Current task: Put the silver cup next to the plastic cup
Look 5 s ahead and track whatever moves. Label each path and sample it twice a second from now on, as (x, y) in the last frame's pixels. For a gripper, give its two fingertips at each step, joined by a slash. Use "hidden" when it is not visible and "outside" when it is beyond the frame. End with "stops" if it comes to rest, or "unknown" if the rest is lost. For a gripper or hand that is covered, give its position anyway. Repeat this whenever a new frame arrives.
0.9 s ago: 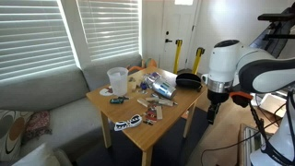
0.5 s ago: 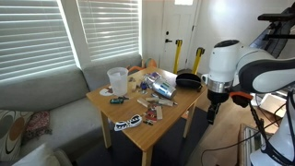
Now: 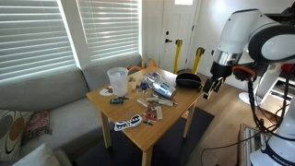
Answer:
silver cup: (164, 88) (164, 88) (164, 88) (164, 88) (164, 88) (164, 88) (164, 88) (164, 88) (165, 88) (167, 88) (168, 83)
gripper: (215, 92)/(205, 98) (219, 78)/(208, 81) (209, 71)/(197, 71) (197, 68)/(184, 68) (193, 68)/(180, 69) (184, 67)/(170, 68) (173, 72)/(159, 74) (171, 73)/(157, 76) (173, 76)/(160, 81) (174, 80)/(166, 83) (172, 77)/(171, 78)

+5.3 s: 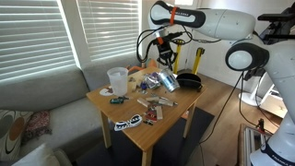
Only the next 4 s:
silver cup: (169, 80) (176, 54) (176, 49) (165, 50) (154, 51) (144, 55) (137, 61) (134, 67) (133, 70)
gripper: (172, 71)/(171, 71) (182, 44)/(182, 44) (181, 37)/(181, 37) (164, 42)/(163, 42) (159, 41)/(159, 41) (150, 45)/(149, 45) (143, 54)/(142, 54) (140, 61)/(140, 61) (142, 62)/(137, 60)

